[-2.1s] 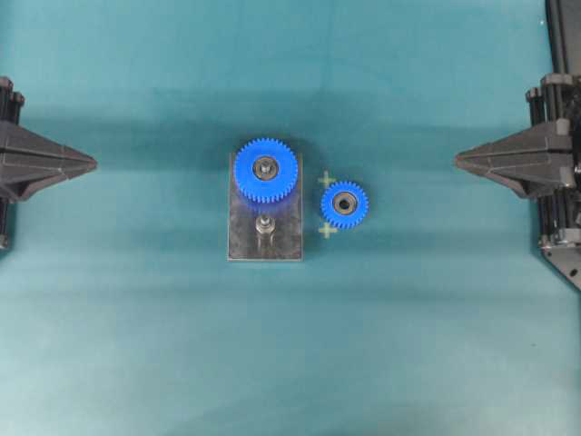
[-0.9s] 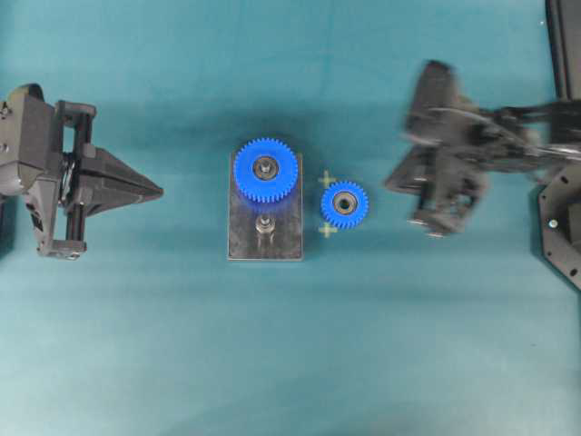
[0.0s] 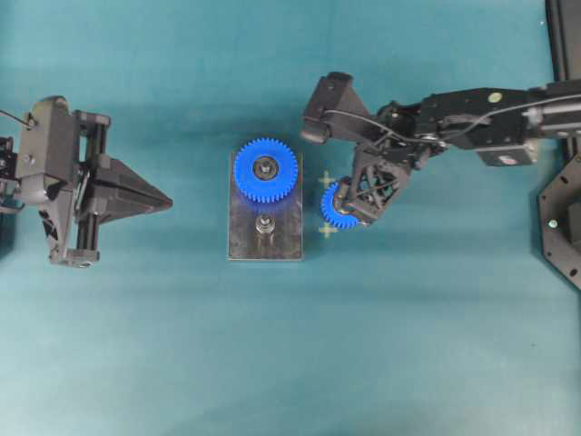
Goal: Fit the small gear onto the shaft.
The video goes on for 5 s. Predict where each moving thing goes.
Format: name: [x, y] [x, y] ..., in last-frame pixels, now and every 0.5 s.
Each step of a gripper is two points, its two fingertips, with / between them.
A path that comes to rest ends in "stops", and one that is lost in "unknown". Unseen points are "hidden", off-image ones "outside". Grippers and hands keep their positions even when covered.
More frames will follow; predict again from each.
small blue gear: [344, 204] [344, 204] [345, 204] [310, 211] [272, 218] [264, 219] stops
robot's right gripper: [341, 202]/[359, 161] [347, 206]/[365, 165] [348, 197]/[355, 180] [317, 201]/[323, 181] [274, 209]/[279, 189] [266, 212]/[272, 192] [265, 215]/[273, 189] [251, 211]/[261, 181] [258, 193]/[258, 193] [292, 200]/[292, 200] [274, 198]/[274, 198]

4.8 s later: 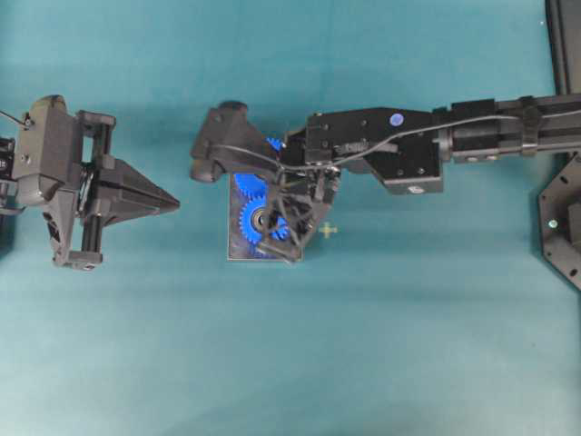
robot's left gripper: [183, 206]/[183, 208] [183, 206]/[183, 208] [183, 206]/[183, 209] [183, 207]/[183, 209] [183, 206]/[183, 209] [183, 206]/[183, 208] [183, 207]/[183, 209] [185, 203]/[184, 205] [178, 203]/[178, 205] [173, 205]/[173, 207] [149, 203]/[149, 205]
robot's right gripper: [288, 212]/[288, 212] [267, 197]/[267, 197] [290, 230]/[290, 230] [261, 195]/[261, 195] [275, 194]/[275, 194] [307, 232]/[307, 232] [328, 210]/[328, 210] [355, 212]/[355, 212] [379, 211]/[379, 211] [396, 198]/[396, 198] [403, 200]/[403, 200]

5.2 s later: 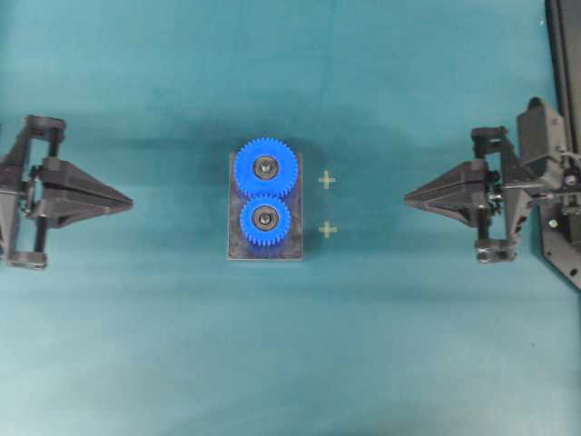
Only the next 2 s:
robot's left gripper: [135, 204]/[135, 206] [106, 197]/[106, 199] [82, 199]/[81, 202] [73, 201]/[73, 203] [73, 209]/[73, 211]
robot's right gripper: [413, 200]/[413, 200] [427, 198]/[427, 198] [470, 198]/[470, 198] [485, 199]/[485, 199] [483, 203]/[483, 203]

